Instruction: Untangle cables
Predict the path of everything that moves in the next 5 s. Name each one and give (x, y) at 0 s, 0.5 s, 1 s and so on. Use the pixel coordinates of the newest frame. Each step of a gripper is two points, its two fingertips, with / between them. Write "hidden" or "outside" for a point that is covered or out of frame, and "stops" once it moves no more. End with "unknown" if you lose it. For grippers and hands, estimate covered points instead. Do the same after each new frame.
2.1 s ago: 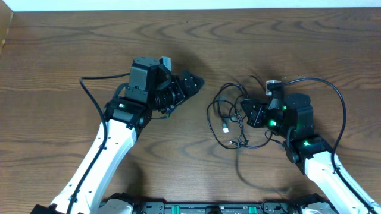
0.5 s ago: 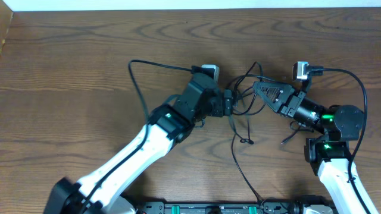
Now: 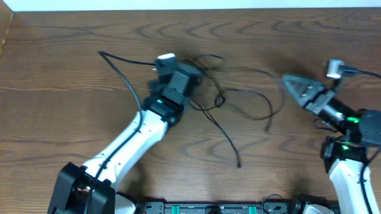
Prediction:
long black cable: (214, 104) (190, 113) (229, 95) (240, 104) (244, 104) (243, 106) (243, 106) (243, 106) (238, 107) (256, 90) (268, 62)
short black cable: (241, 98) (199, 94) (223, 92) (241, 100) (244, 102) (245, 103) (245, 103) (245, 103) (241, 101) (251, 91) (265, 73)
robot's left gripper: (152, 82)/(175, 75) (168, 88)/(180, 83) (215, 66)/(216, 66) (238, 59)/(239, 59) (243, 61)/(244, 61) (243, 61)/(244, 61) (243, 61)/(244, 61) (243, 61)/(244, 61) (243, 61)/(244, 61) (227, 87)/(228, 86) (188, 104)/(208, 95)
robot's right gripper: (288, 76)/(288, 76) (296, 93)/(296, 93) (268, 106)/(270, 108) (260, 111)/(266, 114) (251, 118)/(258, 122) (259, 125)/(268, 136) (258, 125)/(264, 138) (256, 124)/(260, 135) (254, 117)/(254, 117) (273, 89)/(273, 89) (289, 63)/(289, 63)

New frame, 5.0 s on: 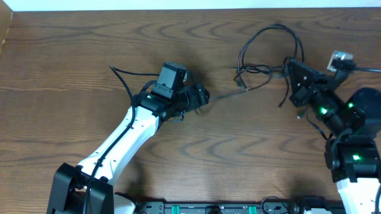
long black cable: (268, 62) (265, 61) (249, 68) (244, 69) (245, 78) (249, 79) (262, 73) (281, 70) (285, 90) (280, 94) (269, 106)
short black cable: (265, 73) (251, 89) (248, 87) (246, 89) (242, 105) (249, 105) (259, 97) (270, 96) (275, 113) (280, 116) (280, 117)
robot's left gripper: (188, 104)/(208, 95) (182, 106)/(206, 96) (181, 109)/(205, 99) (215, 91)/(236, 94) (225, 86)/(245, 78) (240, 97)/(262, 92) (234, 105)/(256, 98) (212, 113)/(236, 105) (221, 99)/(247, 99) (237, 91)/(266, 103) (250, 82)/(280, 95)
robot's right gripper: (289, 63)/(289, 63) (298, 46)/(298, 46) (269, 49)/(269, 49) (264, 62)/(264, 62) (265, 62)/(265, 62) (267, 60)/(267, 60) (278, 65)/(278, 65) (338, 34)/(338, 34) (316, 45)/(316, 45) (304, 47)/(304, 47) (289, 53)/(289, 53)

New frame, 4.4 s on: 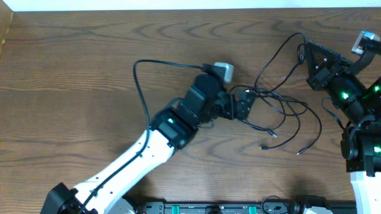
long black cable: (283, 92) (271, 104) (260, 115) (252, 120) (249, 108) (235, 99) (234, 109) (233, 119) (233, 120) (232, 122) (211, 89)
short black cable: (280, 116) (280, 117) (280, 118) (278, 120) (252, 119) (225, 119) (228, 128) (232, 137) (232, 138) (231, 140) (250, 116)
robot's left gripper: (229, 90)/(257, 98) (246, 84)/(278, 98) (241, 96)/(265, 106) (240, 106)/(244, 108) (232, 77)/(234, 78) (218, 74)/(220, 73) (222, 83)/(229, 83) (223, 80)/(231, 79) (224, 77)/(235, 75) (223, 74)/(234, 71) (145, 56)/(147, 56)
robot's right gripper: (305, 46)/(305, 46) (293, 52)/(293, 52) (307, 30)/(307, 30) (333, 34)/(334, 34) (313, 77)/(315, 78) (281, 97)/(286, 98) (258, 111)/(263, 111) (249, 118)/(255, 117) (233, 120)/(239, 117) (225, 111)/(225, 111) (276, 92)/(276, 92)

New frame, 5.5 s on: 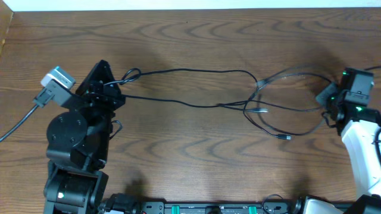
long black cable: (199, 92) (193, 96) (196, 103) (203, 105) (203, 109) (212, 108) (221, 106) (226, 106) (218, 113) (208, 112) (211, 113)
short black cable: (292, 102) (293, 102) (260, 103) (253, 107) (258, 116) (284, 121) (310, 125) (327, 125) (326, 126) stops
robot's left gripper: (103, 64)/(104, 63) (103, 70)/(104, 69) (143, 49)/(144, 49) (174, 46)/(174, 47) (174, 48)/(175, 49) (178, 50)/(178, 50) (162, 44)/(162, 44) (169, 67)/(169, 67) (146, 101)/(147, 100) (109, 109)/(110, 108) (121, 109)/(123, 108)
robot's right gripper: (331, 96)/(331, 96) (326, 91)/(331, 96) (279, 83)/(289, 90) (236, 97)/(249, 97) (207, 109)/(219, 107) (214, 108)/(214, 108) (294, 77)/(298, 79) (334, 56)/(342, 60) (327, 44)/(343, 50) (302, 78)/(319, 86) (300, 85)/(309, 92)

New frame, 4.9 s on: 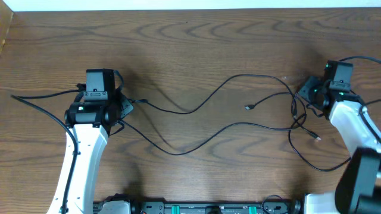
long black cable: (208, 113) (219, 114) (229, 113) (233, 112) (237, 112) stops
short black cable: (325, 127) (321, 128) (318, 128) (314, 113) (310, 98) (307, 90) (304, 84) (301, 78) (326, 73) (351, 60) (352, 31)
robot's left gripper: (117, 109)/(118, 108) (144, 104)/(151, 100) (165, 121)/(188, 116) (177, 127)/(202, 126) stops
robot's right gripper: (301, 85)/(312, 93) (294, 82)/(294, 82) (284, 86)/(284, 86) (281, 79)/(281, 79) (297, 54)/(297, 54) (284, 50)/(284, 50) (275, 55)/(275, 55) (307, 54)/(307, 54) outside outside outside

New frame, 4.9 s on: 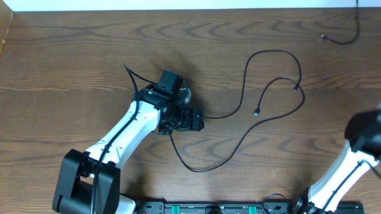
short black cable: (350, 29) (359, 42) (355, 47) (351, 51) (351, 50) (348, 48) (361, 50) (364, 51) stops
robot's right gripper: outside (371, 13)/(373, 14) outside (379, 55)/outside (330, 49)/(330, 49) (303, 42)/(303, 42) (351, 48)/(351, 48) (371, 46)/(371, 46) (339, 39)/(342, 40) (259, 66)/(277, 73) (239, 88)/(263, 95)

